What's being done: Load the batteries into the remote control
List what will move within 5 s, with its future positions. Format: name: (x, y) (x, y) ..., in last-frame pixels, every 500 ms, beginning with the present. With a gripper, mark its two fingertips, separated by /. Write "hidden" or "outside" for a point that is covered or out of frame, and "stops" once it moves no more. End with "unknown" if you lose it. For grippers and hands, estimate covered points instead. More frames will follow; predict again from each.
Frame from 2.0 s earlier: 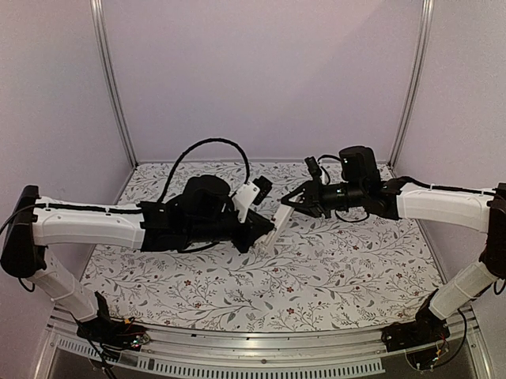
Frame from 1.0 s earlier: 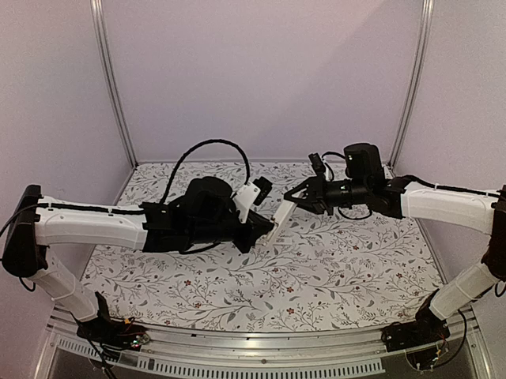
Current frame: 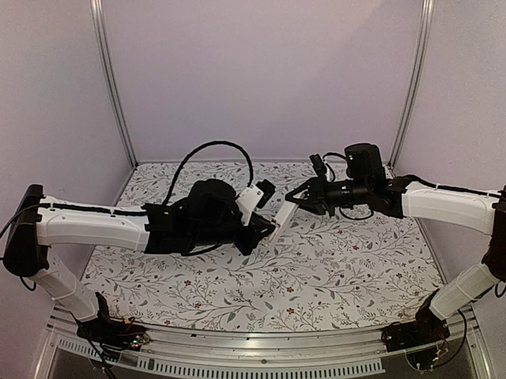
white remote control: (281, 220) (281, 220) (281, 220) (280, 229) (279, 232) stops
black and orange battery: (274, 223) (274, 226) (273, 228) (271, 238) (271, 241) stops
robot's left gripper: (270, 226)/(273, 229) (269, 225)/(276, 231) (262, 221)/(274, 235) (246, 215)/(253, 258) (257, 230)/(253, 274) (267, 229)/(260, 273) (269, 230)/(263, 273) stops
robot's right gripper: (288, 197)/(291, 201) (288, 197)/(291, 200) (287, 197)/(290, 200) (286, 203)/(289, 207) (285, 206)/(288, 210) (283, 210)/(286, 215) stops

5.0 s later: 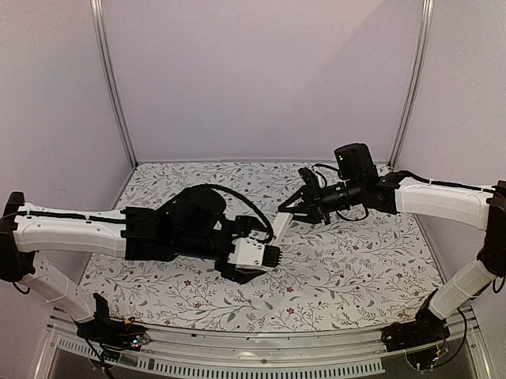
white remote control: (278, 234) (278, 232) (278, 229) (278, 222) (281, 228) (284, 227) (286, 225) (286, 222) (295, 220) (297, 225) (293, 228)
black and orange battery: (271, 243) (271, 242) (271, 238) (270, 230) (273, 237) (276, 237) (278, 236) (278, 233) (287, 229) (289, 234) (285, 237)
robot's left gripper: (271, 233)/(264, 271) (271, 234)/(265, 269) (272, 231)/(267, 263) (271, 232)/(266, 264) (270, 222)/(266, 267) (248, 187)/(267, 215) (266, 226)/(278, 236) (271, 227)/(279, 232) (217, 194)/(235, 195) (164, 204)/(177, 202) (171, 198)/(181, 197)
robot's right gripper: (280, 210)/(283, 215) (280, 209)/(283, 214) (282, 204)/(285, 210) (283, 198)/(286, 203) (287, 204)/(289, 209) (291, 202)/(293, 204) (292, 199)/(294, 201) (292, 197)/(294, 198) (304, 195)/(306, 197) (304, 200)/(306, 201) (301, 203)/(303, 205)

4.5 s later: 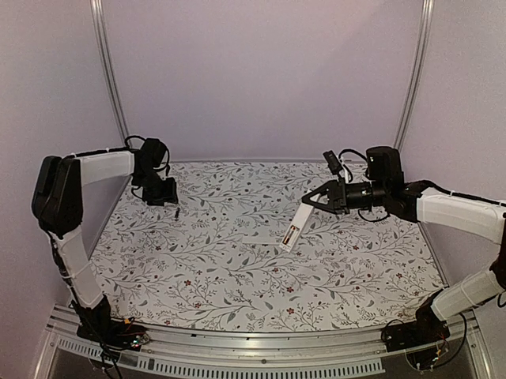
white remote control: (297, 225) (293, 228) (291, 228) (292, 234) (292, 235) (287, 236) (281, 237) (280, 236) stops
black and orange battery: (289, 235) (285, 237) (282, 238) (283, 242) (282, 243) (277, 244) (271, 246) (271, 245) (271, 245) hidden (271, 239)
dark battery: (177, 213) (177, 213) (177, 213) (177, 213) (216, 222) (237, 237) (250, 254) hidden hidden hidden (265, 245)
robot's left gripper: (164, 204)/(177, 202) (171, 198)/(181, 197) (172, 210)/(180, 210) (176, 214)/(178, 214) (216, 223)/(218, 223) (245, 226)/(246, 227) (256, 257)/(256, 259) (246, 260)/(246, 263) (250, 269)/(249, 272) (255, 264)/(255, 267) (265, 243)/(266, 246)
robot's right gripper: (304, 200)/(306, 201) (301, 203)/(303, 205) (298, 205)/(300, 208) (300, 208)/(302, 212) (301, 215)/(303, 219) (294, 216)/(296, 220) (290, 215)/(291, 219) (290, 214)/(291, 218) stops

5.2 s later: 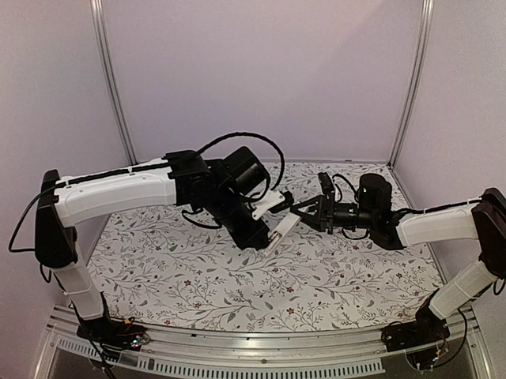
robot's left gripper: (265, 244)/(266, 246) (268, 245)/(269, 247) (268, 241)/(269, 242) (269, 240)/(271, 242) (268, 238)/(271, 241) (268, 232)/(277, 240) (250, 206)/(262, 225) (251, 239)/(249, 254) (257, 249)/(254, 258) (260, 245)/(259, 252) (265, 246)/(264, 250)

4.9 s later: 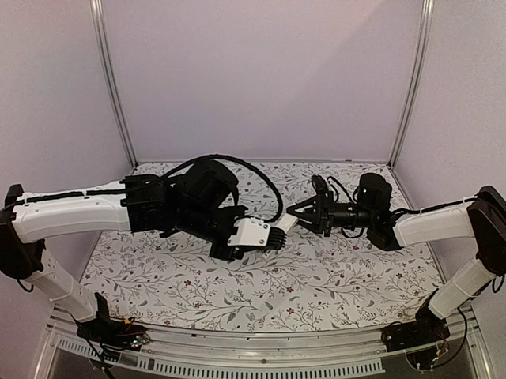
white remote control: (279, 234) (279, 234) (279, 234) (279, 234) (279, 234) (279, 235) (279, 235) (278, 235) (277, 234) (279, 233) (296, 228)
robot's left gripper: (264, 246)/(263, 250) (267, 247)/(266, 252) (267, 247)/(265, 254) (264, 241)/(262, 251) (264, 247)/(262, 256) (268, 252)/(266, 259) (267, 252)/(266, 256) (268, 253)/(267, 255) (271, 249)/(271, 251) (271, 239)/(269, 252) (240, 173)/(256, 208)
robot's right gripper: (288, 212)/(288, 217) (288, 212)/(288, 217) (288, 212)/(288, 217) (288, 212)/(288, 217) (288, 212)/(288, 217) (286, 214)/(287, 219) (286, 214)/(286, 219) (286, 214)/(286, 219) (284, 213)/(284, 217) (287, 212)/(287, 217) (308, 203)/(309, 207)

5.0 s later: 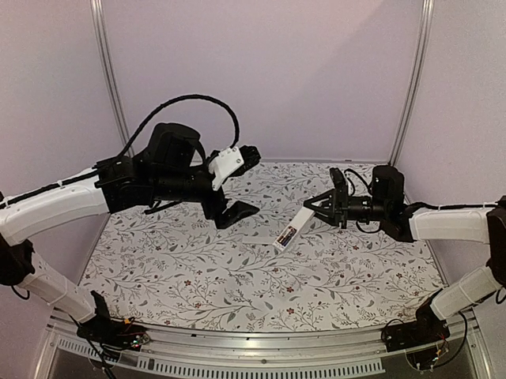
white remote control: (295, 227) (311, 232) (316, 234) (313, 234) (311, 233) (283, 248) (262, 274) (261, 276) stops
black and orange battery: (285, 235) (301, 239) (305, 242) (302, 243) (300, 242) (265, 255) (246, 273) stops
dark battery: (289, 238) (304, 242) (308, 244) (305, 245) (302, 245) (266, 259) (246, 276) stops
robot's left gripper: (243, 174)/(257, 211) (249, 204)/(264, 227) (298, 213)/(316, 232) (307, 224)/(320, 235) (314, 228)/(319, 233) (282, 249)/(285, 255) (264, 273)/(265, 280) (264, 274)/(264, 288) (257, 213)/(265, 227) (247, 222)/(255, 228) (264, 228)/(271, 235)
robot's right gripper: (306, 204)/(307, 208) (328, 207)/(329, 211) (326, 214)/(328, 218) (323, 214)/(325, 218) (321, 213)/(325, 220) (337, 202)/(346, 217) (340, 213)/(351, 225) (336, 219)/(345, 229) (324, 220)/(332, 227) (296, 223)/(302, 227) (293, 232)/(299, 237)

